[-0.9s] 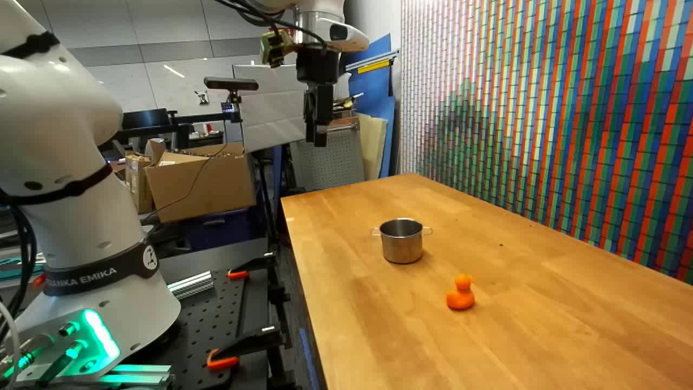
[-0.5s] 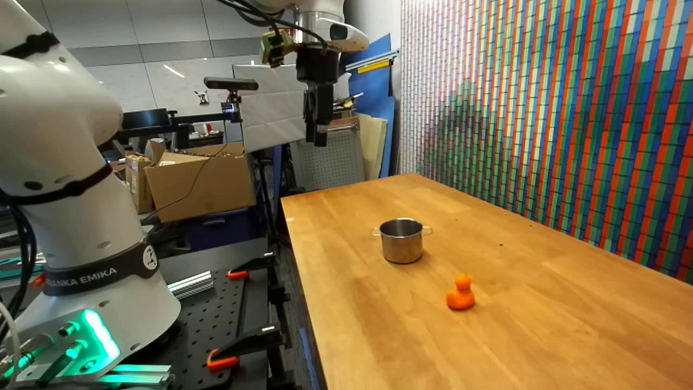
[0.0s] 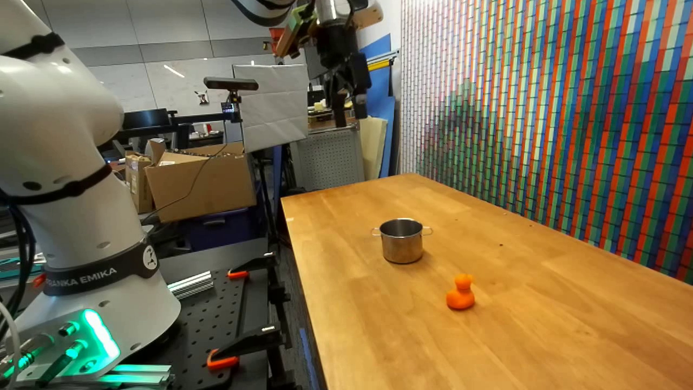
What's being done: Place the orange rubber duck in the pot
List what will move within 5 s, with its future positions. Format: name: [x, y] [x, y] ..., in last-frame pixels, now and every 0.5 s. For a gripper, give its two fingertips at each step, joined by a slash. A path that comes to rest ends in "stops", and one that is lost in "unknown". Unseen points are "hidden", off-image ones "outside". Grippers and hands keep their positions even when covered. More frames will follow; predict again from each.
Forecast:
orange rubber duck: [460, 294] [460, 294] [460, 294] [460, 294] [460, 294] [460, 294] [465, 288] [473, 279] [458, 268] [433, 257] [407, 245]
gripper: [363, 118]/[343, 127] [440, 95]/[412, 109] [495, 158]/[458, 159] [503, 241]/[463, 229] [495, 276]/[456, 259] [486, 297]/[447, 277] [479, 307]/[452, 290] [479, 306]/[464, 294] [472, 236]/[457, 229] [420, 204]/[408, 200] [406, 211]/[390, 204]

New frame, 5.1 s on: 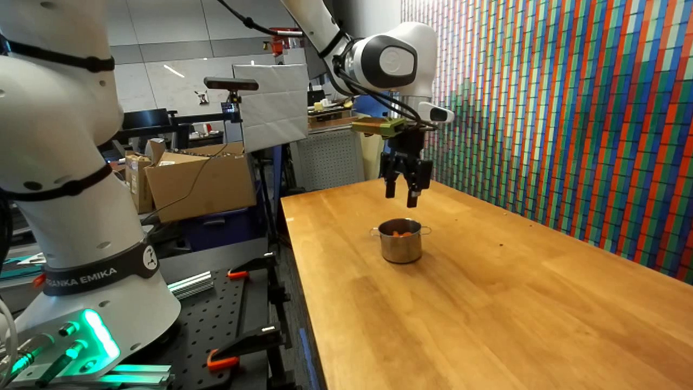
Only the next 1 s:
gripper: [411, 207]/[391, 199] [442, 156]/[411, 157] [430, 118]/[399, 127]

